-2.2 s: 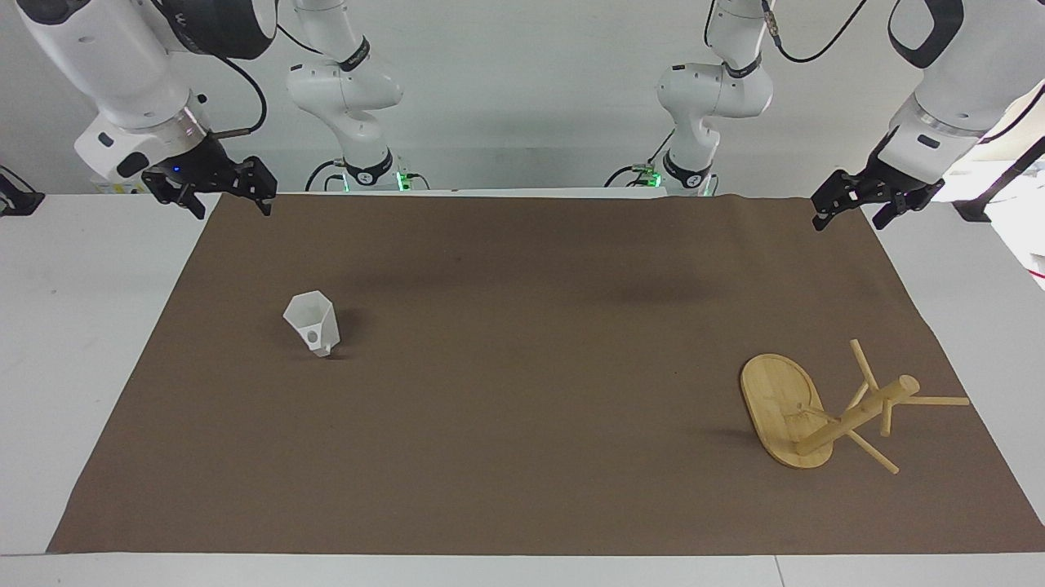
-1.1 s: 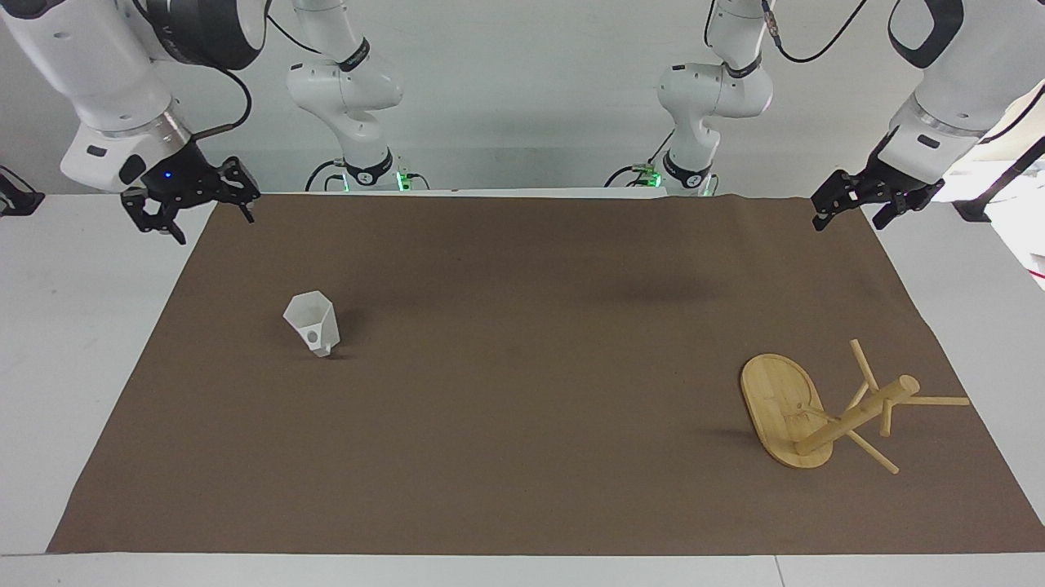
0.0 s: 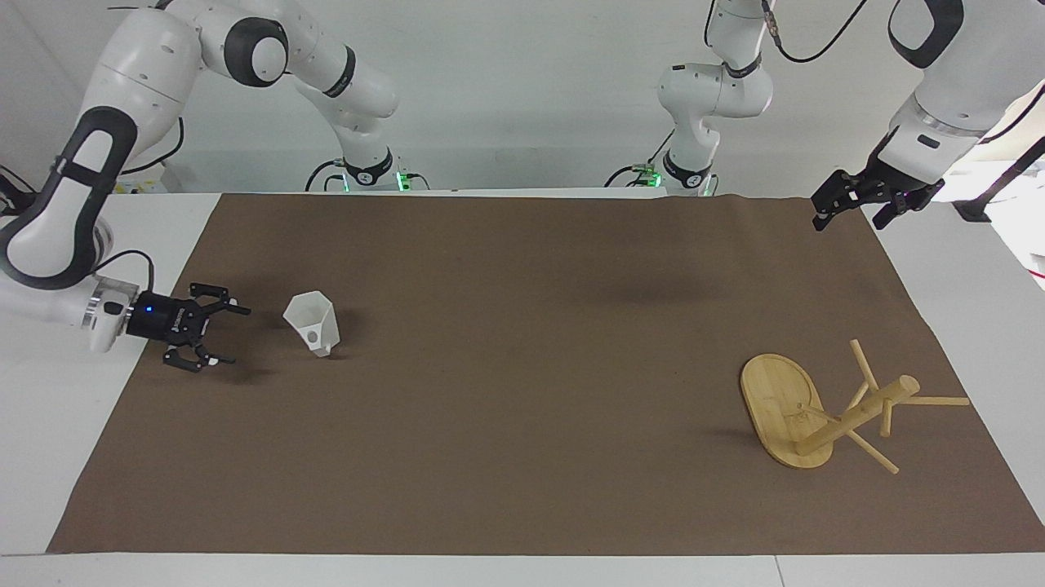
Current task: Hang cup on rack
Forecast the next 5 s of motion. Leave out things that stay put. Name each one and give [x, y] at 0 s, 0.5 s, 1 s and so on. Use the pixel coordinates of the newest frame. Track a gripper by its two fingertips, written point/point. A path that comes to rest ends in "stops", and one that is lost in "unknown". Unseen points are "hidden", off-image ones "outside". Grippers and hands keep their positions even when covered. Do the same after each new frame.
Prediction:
white faceted cup: [312, 323] [312, 323] [312, 323] [313, 322] [327, 321] [394, 320] [515, 320] [587, 308] [610, 302] stops
robot's left gripper: [821, 225]/[877, 223] [821, 225]/[877, 223] [821, 225]/[877, 223] [818, 225]/[875, 224] [818, 225]/[874, 224] [817, 225]/[873, 223] [753, 238]/[808, 230] [666, 293]/[713, 272] [624, 304]/[667, 280] [618, 304]/[657, 281] [623, 296]/[638, 287]
robot's right gripper: [234, 360]/[249, 315] [292, 367]/[299, 326] [310, 354]/[312, 315] [327, 345]/[327, 309] [345, 339]/[342, 309] [410, 340]/[404, 308] [542, 343]/[537, 307] [597, 332]/[594, 295] [622, 324]/[619, 288] stops

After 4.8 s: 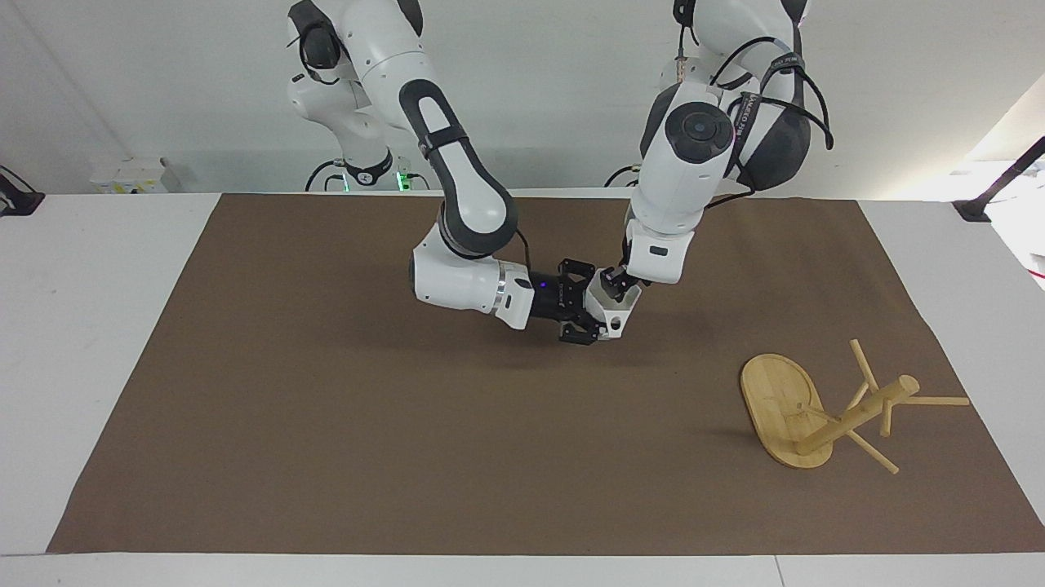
white faceted cup: [611, 303] [609, 303] [607, 303] [618, 329] [648, 367] [682, 379] [716, 393] [747, 404] [766, 410] [784, 415] [800, 420]
robot's left gripper: [618, 299]/[645, 283] [629, 292]/[631, 291] [627, 293]/[629, 291] [644, 310]/[646, 309] [666, 359]/[668, 359] [706, 363]/[708, 364] [728, 374]/[730, 374] [762, 383]/[763, 383] [769, 388]/[769, 387] [785, 392]/[785, 391] [799, 393]/[799, 391]
robot's right gripper: [619, 326]/[617, 290] [618, 327]/[617, 290] [607, 331]/[603, 286] [447, 348]/[441, 305] [292, 314]/[293, 269] [252, 288]/[286, 244] [200, 222]/[260, 199] [214, 205]/[277, 198] [207, 207]/[268, 203] stops

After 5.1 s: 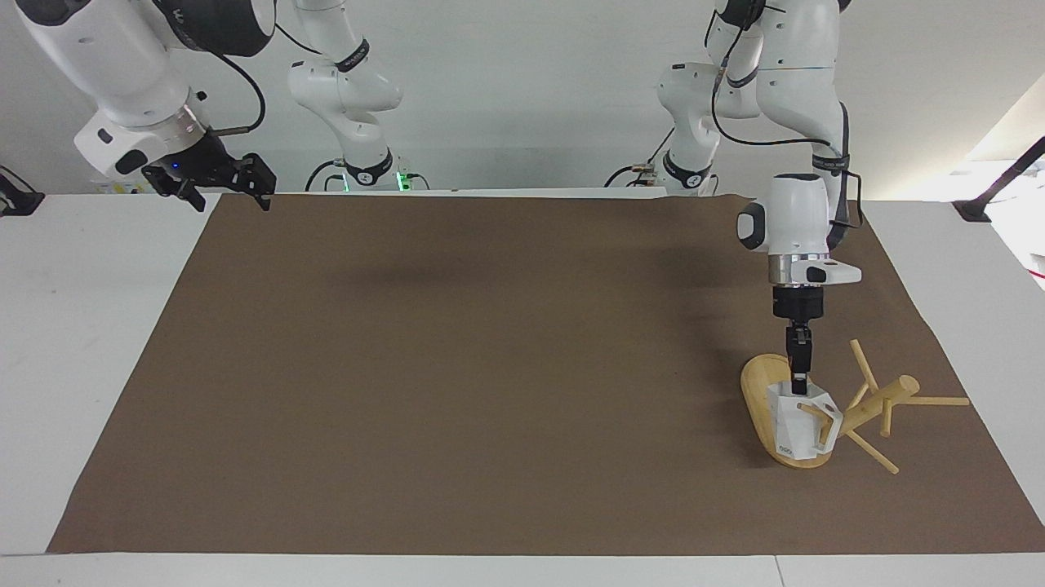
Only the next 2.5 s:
robot's left gripper: [802, 393]/[801, 391] [819, 391]/[810, 373] [846, 383]/[832, 359] [847, 379]/[843, 349] [844, 345]/[856, 314] [824, 279]/[863, 260]

